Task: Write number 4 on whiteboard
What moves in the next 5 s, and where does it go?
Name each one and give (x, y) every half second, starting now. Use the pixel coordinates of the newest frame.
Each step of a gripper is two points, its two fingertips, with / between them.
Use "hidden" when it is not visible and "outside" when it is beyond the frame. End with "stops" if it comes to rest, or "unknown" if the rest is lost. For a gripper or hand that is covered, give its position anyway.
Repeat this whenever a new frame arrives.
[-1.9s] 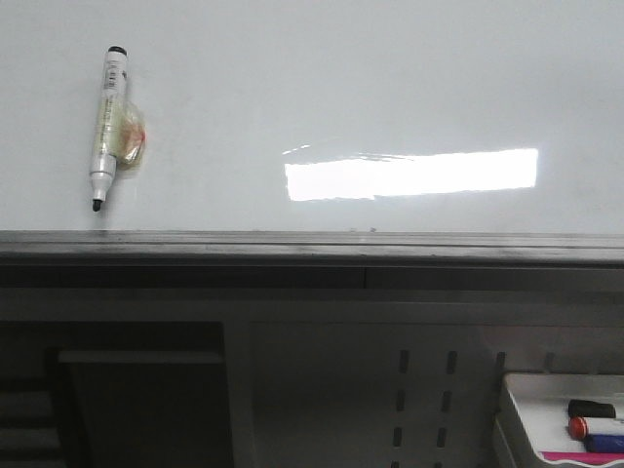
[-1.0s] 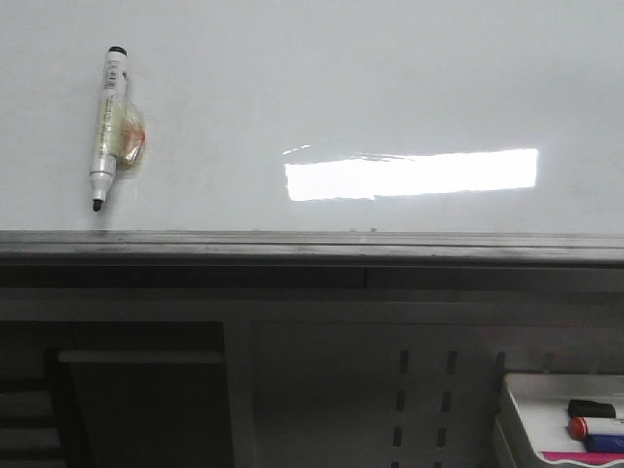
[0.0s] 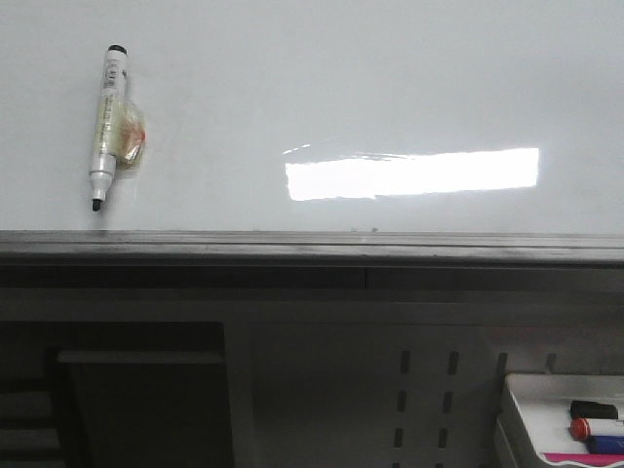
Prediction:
white marker with taped magnet: (113, 130) (113, 130) (113, 130) (113, 130) (113, 130) (123, 133) (172, 109) (291, 84) (296, 83) (299, 82) (265, 18)
left gripper: outside outside outside (123, 150)/(83, 121) (139, 158)/(99, 122) (141, 175)/(105, 141) (160, 164)/(141, 137) (248, 161)/(230, 110) (259, 157)/(240, 102) (202, 154)/(170, 82) (49, 60)/(30, 16)
right gripper: outside outside outside outside outside outside (622, 133)/(622, 141) (367, 4)/(441, 12) (327, 36)/(363, 38) (306, 51)/(341, 51) (279, 11)/(311, 11)

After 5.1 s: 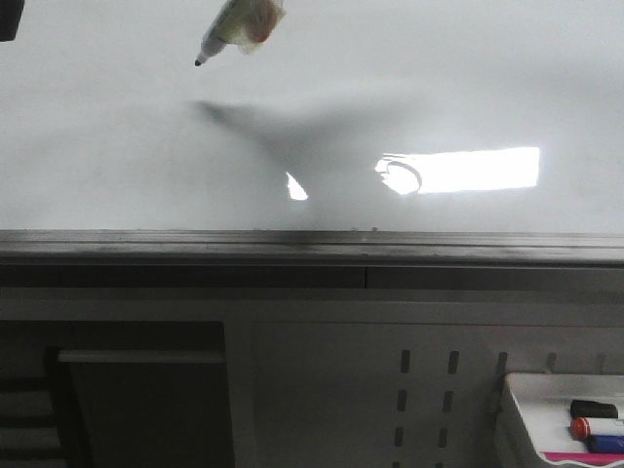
white marker with taped magnet: (256, 2) (268, 82) (277, 36) (277, 116) (248, 130) (206, 120) (174, 113) (106, 80) (78, 90) (84, 122) (86, 135)
left gripper: (15, 37)/(0, 0) (19, 26)/(0, 0) (20, 21)/(0, 0) (22, 20)/(0, 0) (91, 101)/(61, 53) (192, 210)/(159, 143) (178, 189)/(147, 146) (127, 150)/(91, 122) (101, 147)/(76, 108) (91, 109)/(65, 39) outside
right gripper: (273, 0)/(304, 0) (254, 75)/(289, 77) (264, 18)/(297, 22) (260, 103)/(294, 105) (231, 110)/(270, 110) (191, 85)/(237, 87) (185, 65)/(248, 66) (184, 6)/(286, 4) outside outside outside

